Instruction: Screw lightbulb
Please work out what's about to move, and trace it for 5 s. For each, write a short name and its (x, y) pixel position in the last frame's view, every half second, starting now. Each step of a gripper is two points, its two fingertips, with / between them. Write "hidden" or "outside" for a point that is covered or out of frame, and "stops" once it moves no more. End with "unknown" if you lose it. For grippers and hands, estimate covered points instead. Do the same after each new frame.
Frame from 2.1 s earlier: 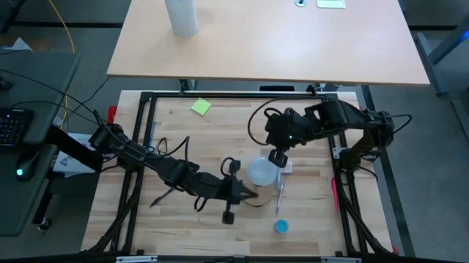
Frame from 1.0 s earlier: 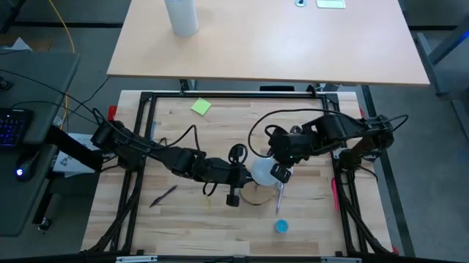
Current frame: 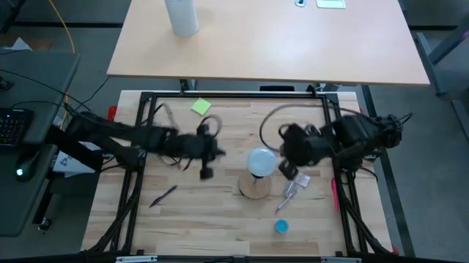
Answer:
white globe lightbulb: (262, 162) (262, 162) (262, 160) (264, 156) (263, 157) (262, 158) (261, 159) (265, 154) stops
bundled power cord with tag: (295, 183) (295, 183) (295, 183) (295, 183) (296, 183) (296, 183) (297, 183) (297, 189) (291, 206) (282, 219) (282, 219)
light purple pen: (286, 202) (286, 202) (286, 202) (286, 202) (286, 202) (286, 202) (286, 202) (286, 204) (278, 214) (267, 226) (267, 226)
robot's left gripper: (226, 152)/(226, 152) (254, 180)/(254, 180) (263, 172)/(263, 172) (256, 157)/(256, 157) (233, 130)/(233, 130) (241, 169)/(241, 169) (267, 175)/(267, 175) (262, 161)/(262, 161) (239, 128)/(239, 128) (234, 162)/(234, 162) (267, 170)/(267, 170)
robot's right gripper: (283, 156)/(283, 156) (264, 137)/(264, 137) (265, 145)/(265, 145) (276, 152)/(276, 152) (282, 169)/(282, 169) (271, 129)/(271, 129) (260, 137)/(260, 137) (276, 149)/(276, 149) (282, 166)/(282, 166) (280, 136)/(280, 136) (266, 136)/(266, 136)

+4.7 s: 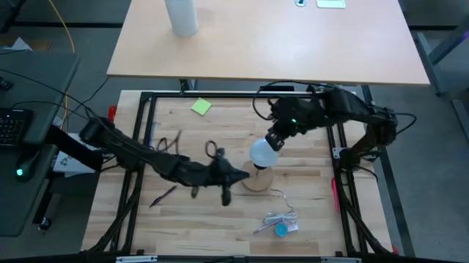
white globe lightbulb: (264, 153) (266, 153) (266, 144) (264, 139) stops
lamp with round wooden base: (257, 174) (259, 174) (258, 167) (257, 163) stops
bundled power cord with tag: (282, 219) (282, 219) (263, 215) (231, 209) (218, 207) stops
light purple pen: (267, 226) (267, 226) (263, 229) (260, 234) stops
robot's left gripper: (248, 174)/(248, 174) (268, 164)/(268, 164) (253, 145)/(253, 145) (231, 139)/(231, 139) (246, 167)/(246, 167) (246, 161)/(246, 161) (247, 171)/(247, 171) (247, 162)/(247, 162) (247, 157)/(247, 157) (247, 157)/(247, 157) (252, 157)/(252, 157)
robot's right gripper: (270, 132)/(270, 132) (270, 140)/(270, 140) (277, 152)/(277, 152) (284, 159)/(284, 159) (288, 156)/(288, 156) (277, 173)/(277, 172) (269, 158)/(278, 149) (274, 154)/(284, 146) (282, 153)/(290, 144) (286, 150)/(288, 139) (270, 150)/(270, 140)

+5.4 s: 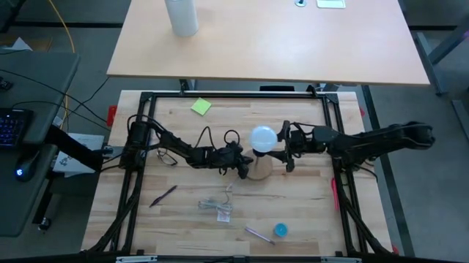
robot's right gripper: (264, 151)/(263, 141) (260, 151)/(259, 140) (263, 153)/(257, 142) (261, 159)/(253, 150) (257, 155)/(253, 149) (253, 156)/(249, 149) (254, 156)/(252, 148) (251, 153)/(251, 145) (254, 147)/(257, 140) stops

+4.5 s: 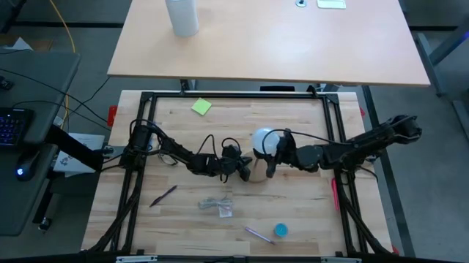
robot's left gripper: (247, 162)/(247, 162) (247, 162)/(247, 162) (247, 162)/(247, 162) (248, 166)/(248, 166) (249, 171)/(249, 171) stops
robot's right gripper: (254, 147)/(257, 140) (254, 148)/(258, 139) (255, 147)/(259, 140) (252, 158)/(252, 149) (270, 155)/(265, 148) (267, 151)/(259, 139) (269, 151)/(267, 136) (265, 154)/(271, 140) (257, 153)/(267, 140) (254, 148)/(267, 138) (260, 147)/(266, 142)

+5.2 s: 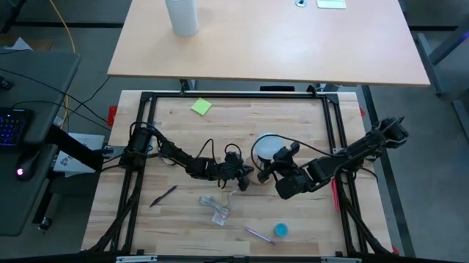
robot's right gripper: (259, 149)/(265, 144) (255, 157)/(259, 151) (252, 163)/(255, 156) (252, 163)/(255, 156) (260, 162)/(259, 155) (270, 163)/(265, 156) (270, 158)/(264, 152) (273, 156)/(264, 146) (281, 156)/(278, 145) (274, 166)/(277, 154) (264, 160)/(273, 149)

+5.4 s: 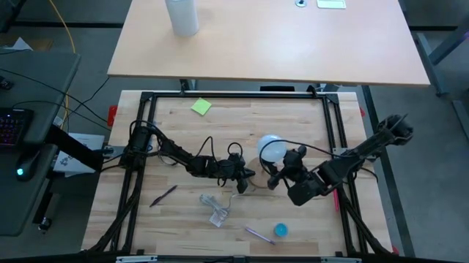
white globe lightbulb: (272, 148) (272, 148) (275, 150) (276, 153) (281, 154) (283, 154) (283, 151) (282, 148) stops
lamp with round wooden base: (264, 171) (264, 171) (265, 171) (265, 172) (267, 174) (268, 174) (270, 173) (272, 172) stops
robot's left gripper: (250, 175)/(250, 175) (250, 175)/(250, 175) (251, 175)/(251, 175) (251, 175)/(251, 175) (251, 175)/(251, 175) (251, 173)/(251, 173) (246, 173)/(246, 173) (245, 169)/(245, 169) (248, 160)/(248, 160) (268, 169)/(268, 169) (268, 176)/(268, 176)
robot's right gripper: (263, 158)/(272, 148) (266, 155)/(271, 150) (270, 158)/(274, 152) (270, 163)/(272, 156) (274, 170)/(271, 163) (283, 163)/(278, 157) (282, 159)/(275, 153) (282, 156)/(271, 144) (280, 158)/(270, 147) (278, 157)/(270, 145) (281, 157)/(273, 146)

